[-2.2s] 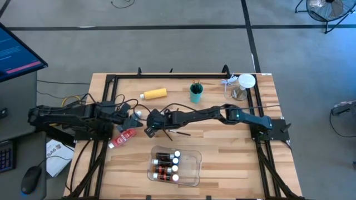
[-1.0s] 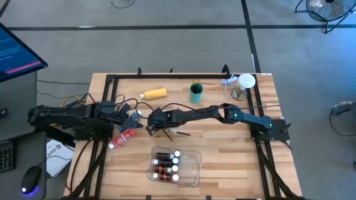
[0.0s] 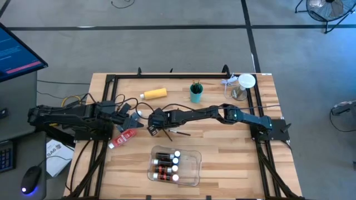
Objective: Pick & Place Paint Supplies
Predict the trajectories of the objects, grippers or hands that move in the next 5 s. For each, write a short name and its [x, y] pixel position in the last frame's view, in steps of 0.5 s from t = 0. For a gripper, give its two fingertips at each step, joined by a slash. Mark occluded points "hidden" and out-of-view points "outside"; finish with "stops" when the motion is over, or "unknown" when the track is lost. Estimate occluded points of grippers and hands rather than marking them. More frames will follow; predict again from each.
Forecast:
thin black paintbrush: [166, 133] [166, 132] [166, 129] [166, 127] [166, 111] [177, 96] [186, 89] [195, 81] [200, 78] [199, 79] [196, 86]
robot's left gripper: [143, 126]/[143, 126] [144, 125]/[144, 125] [144, 125]/[144, 125] [144, 121]/[144, 121] [145, 121]/[145, 121] [145, 120]/[145, 120] [145, 117]/[145, 117] [146, 113]/[146, 113] [147, 114]/[147, 114] [147, 112]/[147, 112] [147, 108]/[147, 108]
robot's right gripper: [160, 124]/[161, 124] [159, 123]/[159, 123] [158, 120]/[158, 120] [156, 117]/[156, 117] [156, 97]/[156, 97] [167, 80]/[167, 80] [184, 75]/[184, 75] [202, 69]/[202, 69] [199, 69]/[199, 69] [197, 70]/[197, 70] [193, 76]/[193, 76]

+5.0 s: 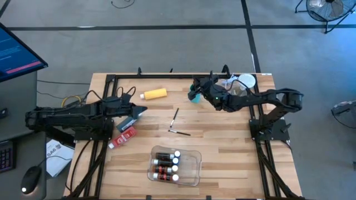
robot's right gripper: [193, 76]/[193, 76] [193, 77]/[196, 76] [191, 79]/[196, 75] [187, 109]/[190, 106] [177, 126]/[178, 122] [174, 130]/[175, 126] [170, 135]/[171, 131] [169, 131]/[170, 127] [171, 133]/[172, 129] [170, 134]/[171, 130] [172, 134]/[173, 132]

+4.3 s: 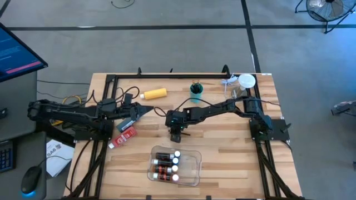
black paintbrush with silver ferrule: [180, 133] [180, 132] [180, 131] hidden [189, 72] [191, 75] [194, 79] [196, 83] [196, 87] stops
robot's left gripper: [154, 107]/[154, 107] [154, 107]/[154, 107] [154, 107]/[154, 107] [153, 107]/[153, 107] [153, 107]/[153, 107] [153, 108]/[153, 108] [153, 109]/[153, 109] [153, 109]/[153, 109] [153, 113]/[153, 113] [153, 113]/[153, 113] [142, 91]/[142, 91]
robot's right gripper: [170, 134]/[171, 131] [170, 134]/[171, 130] [172, 132]/[172, 132] [164, 101]/[164, 101] [180, 63]/[180, 63] [197, 71]/[197, 71] [195, 72]/[195, 72] [194, 73]/[194, 73] [198, 75]/[199, 75] [198, 74]/[201, 71] [193, 72]/[197, 69]

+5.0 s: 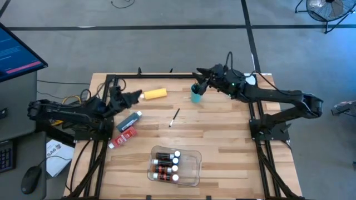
robot's left gripper: [142, 91]/[142, 91] [139, 87]/[139, 87] [141, 87]/[141, 87] [145, 93]/[145, 93] [141, 102]/[141, 102] stops
robot's right gripper: [193, 72]/[197, 69] [188, 68]/[191, 65] [173, 70]/[176, 68] [168, 74]/[170, 71] [160, 77]/[162, 73] [159, 86]/[161, 83] [155, 83]/[159, 80] [155, 84]/[158, 81] [156, 90]/[160, 88] [154, 82]/[158, 81] [154, 93]/[157, 92]

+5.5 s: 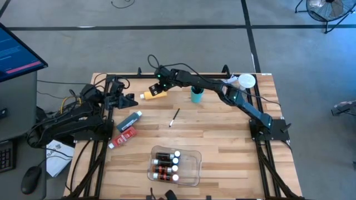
yellow paint bottle: [154, 94] [154, 94] [154, 94] [154, 94] [154, 94] [154, 94] [154, 94] [152, 95] [140, 90] [133, 87] [140, 89]
robot's left gripper: [138, 103]/[138, 103] [138, 103]/[138, 103] [138, 102]/[138, 102] [134, 102]/[134, 102] [134, 102]/[134, 102] [132, 101]/[132, 101] [129, 100]/[129, 100] [129, 98]/[129, 98] [129, 98]/[129, 98] [132, 94]/[132, 94] [138, 87]/[138, 87]
robot's right gripper: [156, 89]/[158, 88] [157, 89]/[160, 88] [156, 84]/[159, 85] [156, 82]/[159, 83] [152, 90]/[154, 92] [147, 82]/[148, 84] [158, 88]/[160, 89] [159, 93]/[161, 94] [152, 97]/[154, 98] [137, 91]/[139, 92] [140, 82]/[142, 83]

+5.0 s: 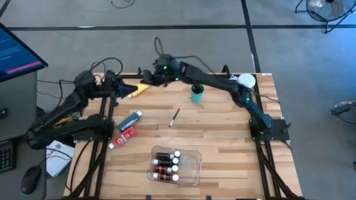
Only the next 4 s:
robot's right gripper: [140, 82]/[142, 83] [159, 73]/[161, 72] [164, 84]/[166, 83] [170, 88]/[171, 86] [197, 83]/[199, 80] [225, 84]/[228, 82] [214, 93]/[215, 92] [208, 94]/[206, 93] [203, 87]/[201, 86]

